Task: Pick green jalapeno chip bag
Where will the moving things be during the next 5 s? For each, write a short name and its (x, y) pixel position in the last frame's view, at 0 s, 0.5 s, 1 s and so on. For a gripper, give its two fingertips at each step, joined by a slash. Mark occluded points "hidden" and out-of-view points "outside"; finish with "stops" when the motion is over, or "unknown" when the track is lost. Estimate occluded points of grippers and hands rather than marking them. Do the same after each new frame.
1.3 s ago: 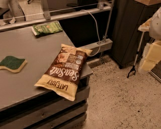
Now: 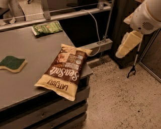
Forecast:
robot gripper with yellow fingers: (119, 57)/(117, 54) (105, 50)/(104, 47) (101, 48)/(99, 45) (90, 43)/(88, 40) (73, 38)/(72, 35) (58, 34)/(57, 31) (49, 34)/(48, 31) (45, 36)/(44, 34) (44, 38)/(43, 36) (45, 38)/(44, 36) (47, 36)/(46, 33)

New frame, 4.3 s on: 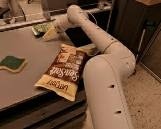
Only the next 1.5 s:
robot gripper with yellow fingers: (45, 39)/(44, 37) (46, 36)/(45, 34) (47, 33)/(47, 31) (49, 29)/(48, 27)

